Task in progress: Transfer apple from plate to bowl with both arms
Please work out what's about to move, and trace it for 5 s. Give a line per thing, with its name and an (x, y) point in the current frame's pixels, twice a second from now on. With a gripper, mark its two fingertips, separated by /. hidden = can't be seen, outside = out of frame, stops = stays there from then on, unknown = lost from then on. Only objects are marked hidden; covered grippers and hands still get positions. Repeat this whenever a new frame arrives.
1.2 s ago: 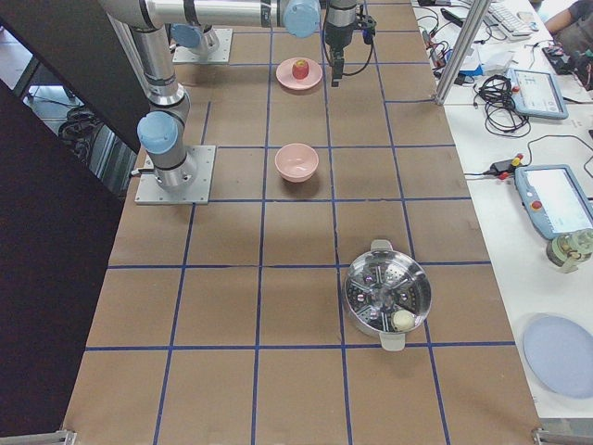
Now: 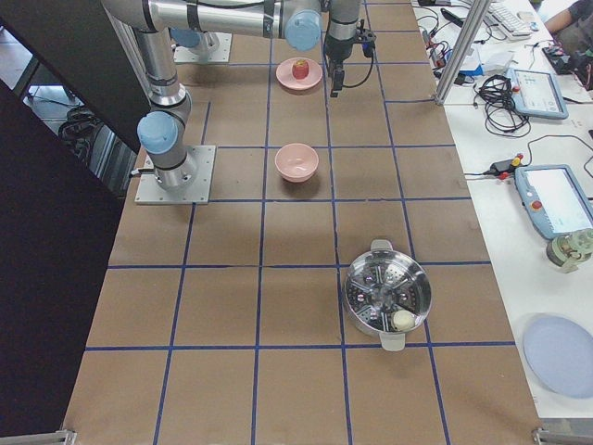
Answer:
pink bowl: (296, 162) (296, 162) (296, 162) (296, 162) (296, 162) (300, 155) (311, 133) (312, 119) (313, 112) stops
left gripper: outside outside outside outside outside (308, 38)/(308, 31) (303, 64)/(303, 56) (302, 70)/(302, 63) (301, 73)/(301, 66) (305, 74)/(305, 68) (313, 80)/(313, 73)
right gripper: (334, 97)/(336, 91) (323, 126)/(327, 119) (313, 154)/(317, 147) (303, 182)/(307, 175) (299, 182)/(303, 177) (300, 173)/(304, 171) (312, 150)/(314, 147) (313, 135)/(316, 132) (319, 127)/(322, 122) (327, 121)/(329, 114) (331, 106)/(331, 100)

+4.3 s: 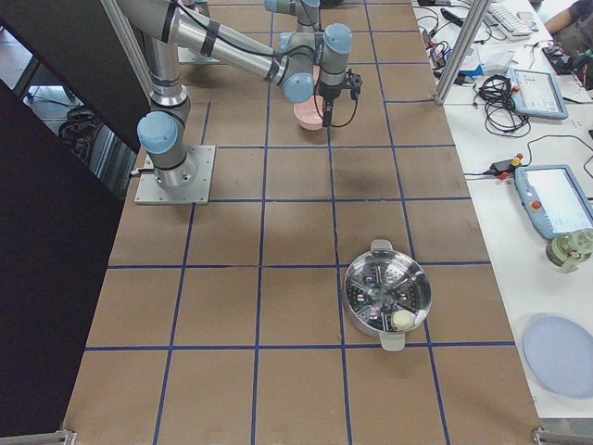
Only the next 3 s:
red apple: hidden hidden (317, 81) (315, 94) (313, 108) (312, 114) (312, 114)
left gripper: (301, 72)/(301, 66) (310, 78)/(310, 71) (318, 83)/(318, 76) (316, 90)/(316, 82) (314, 96)/(314, 88) outside outside
right gripper: (325, 127)/(328, 121) (329, 112)/(330, 106) (333, 99)/(333, 92) (331, 104)/(331, 97) (330, 110)/(330, 103) (330, 105)/(330, 97) (330, 91)/(330, 85)

